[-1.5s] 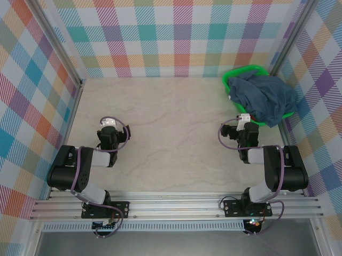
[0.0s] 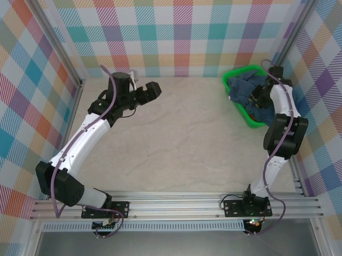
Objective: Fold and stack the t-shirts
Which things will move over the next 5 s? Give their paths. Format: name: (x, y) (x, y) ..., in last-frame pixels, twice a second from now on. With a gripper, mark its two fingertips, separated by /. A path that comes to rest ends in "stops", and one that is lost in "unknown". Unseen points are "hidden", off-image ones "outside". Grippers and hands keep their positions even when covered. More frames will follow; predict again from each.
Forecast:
blue t-shirt: (261, 96) (263, 91) (227, 85) (173, 123) (166, 129) (165, 128) (160, 119) (162, 113) (159, 112) (154, 115) (148, 119)
robot's left gripper: (143, 96)/(158, 89) (140, 101)/(154, 94) (122, 106)/(139, 97) (116, 125)/(131, 118) (135, 154)/(149, 150) (142, 152)/(146, 151) (133, 127)/(133, 127) (102, 94)/(102, 94) (94, 42)/(95, 42) (118, 81)/(129, 73) (115, 139)/(123, 133)
robot's right gripper: (251, 100)/(256, 104) (257, 72)/(257, 72) (209, 46)/(209, 46) (158, 116)/(166, 118) (195, 147)/(205, 150) (199, 158)/(203, 159) (198, 126)/(198, 126) (213, 90)/(213, 90) (230, 56)/(230, 56) (201, 89)/(208, 94) (195, 121)/(199, 124)

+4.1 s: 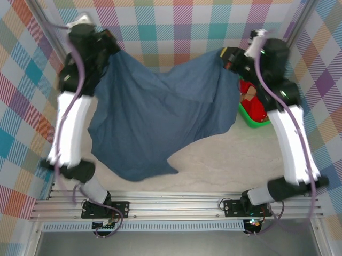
blue t-shirt: (158, 112) (152, 116) (147, 120) (144, 122) (144, 121) (144, 120) (144, 120) (144, 120) (146, 121) (146, 116) (146, 107)
robot's left gripper: (107, 35)/(107, 35) (120, 94)/(131, 86) (112, 146)/(120, 140) (107, 155)/(114, 149) (110, 155)/(116, 149) (102, 143)/(111, 136) (103, 169)/(112, 161) (105, 170)/(113, 162) (112, 179)/(119, 172) (121, 180)/(126, 175) (112, 120)/(112, 119)
robot's right gripper: (224, 52)/(224, 52) (203, 100)/(209, 105) (195, 125)/(198, 127) (202, 129)/(206, 131) (203, 129)/(207, 132) (209, 125)/(214, 127) (211, 134)/(215, 136) (212, 132)/(212, 132) (218, 126)/(218, 126) (218, 126)/(218, 126) (217, 104)/(217, 104)

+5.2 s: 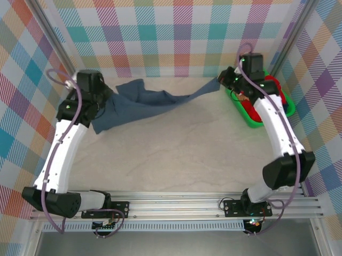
blue t-shirt: (147, 103) (147, 91) (144, 101) (137, 60) (140, 84) (152, 92) (160, 83) (163, 79) (162, 100) (160, 122) (162, 126)
robot's left gripper: (101, 90)/(101, 90) (36, 31)/(36, 31) (90, 28)/(90, 28) (63, 18)/(63, 18) (41, 25)/(41, 25) (95, 32)/(95, 32) outside (125, 115)/(125, 115) (135, 162)/(135, 162) (132, 158)/(132, 158) (124, 157)/(132, 149)
robot's right gripper: (221, 77)/(221, 77) (247, 54)/(247, 54) (214, 65)/(214, 65) (226, 53)/(226, 53) (238, 60)/(238, 60) (216, 55)/(216, 55) (240, 15)/(240, 15) (220, 99)/(220, 99) (221, 137)/(221, 137) (231, 144)/(231, 144) (233, 151)/(238, 155)

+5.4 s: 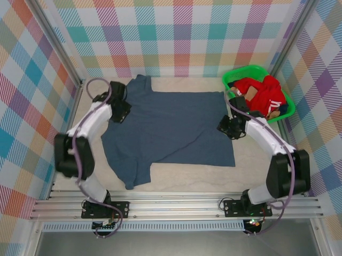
blue t-shirt: (163, 130) (163, 130) (151, 128) (151, 128) (150, 129) (149, 129) (148, 130) (149, 126) (150, 122) (155, 122) (157, 122)
robot's left gripper: (123, 116)/(124, 114) (122, 103)/(123, 102) (106, 107)/(108, 102) (118, 99)/(121, 94) (110, 103)/(111, 100) (113, 87)/(114, 85) (100, 99)/(100, 99) (111, 101)/(112, 97) (125, 90)/(125, 88) (136, 86)/(138, 77) (109, 136)/(111, 131)
robot's right gripper: (220, 129)/(225, 132) (207, 120)/(209, 122) (199, 113)/(203, 116) (194, 115)/(197, 117) (188, 116)/(191, 118) (187, 116)/(190, 118) (186, 117)/(189, 119) (185, 116)/(188, 118) (189, 113)/(192, 115) (197, 113)/(202, 117) (204, 114)/(209, 118)

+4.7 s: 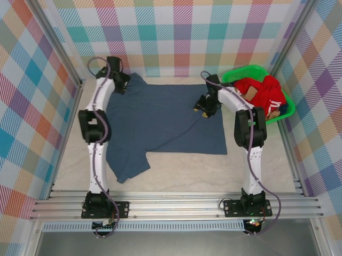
blue t-shirt: (157, 122) (157, 122) (156, 122) (156, 122) (156, 122) (156, 122) (156, 122) (156, 122) (157, 125) (158, 128) (159, 129)
robot's left gripper: (123, 89)/(127, 81) (110, 166)/(113, 162) (109, 157)/(111, 154) (106, 167)/(111, 161) (110, 181)/(115, 176) (111, 173)/(111, 173) (110, 173)/(110, 173) (110, 172)/(110, 172) (110, 175)/(110, 175) (107, 183)/(107, 183) (118, 151)/(118, 151)
robot's right gripper: (197, 110)/(203, 114) (206, 131)/(210, 134) (208, 145)/(212, 148) (208, 141)/(213, 145) (206, 143)/(211, 146) (208, 146)/(214, 149) (220, 148)/(226, 153) (222, 151)/(226, 155) (223, 151)/(223, 151) (229, 160)/(229, 160) (228, 156)/(228, 156)

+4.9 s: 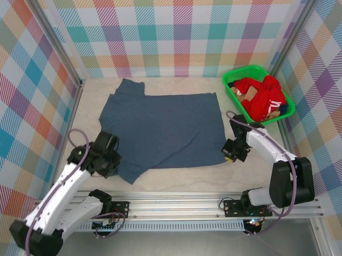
blue t-shirt: (159, 131) (158, 123) (158, 120) (158, 119) (158, 119) (158, 118) (158, 118) (158, 119) (159, 122) (159, 137) (160, 141)
robot's left gripper: (115, 164)/(115, 164) (117, 121)/(117, 120) (111, 117)/(111, 117) (107, 117)/(107, 117) (106, 117)/(106, 117) (108, 116)/(108, 116) (103, 116)/(111, 109) (109, 141)/(111, 139) (111, 144)/(112, 142) (111, 166)/(112, 164) (117, 158)/(122, 153)
robot's right gripper: (228, 159)/(228, 159) (224, 139)/(224, 139) (224, 132)/(224, 132) (223, 128)/(223, 128) (222, 126)/(222, 126) (221, 124)/(221, 124) (217, 119)/(225, 124) (217, 133)/(220, 135) (217, 137)/(220, 138) (226, 162)/(229, 164) (216, 149)/(221, 152)

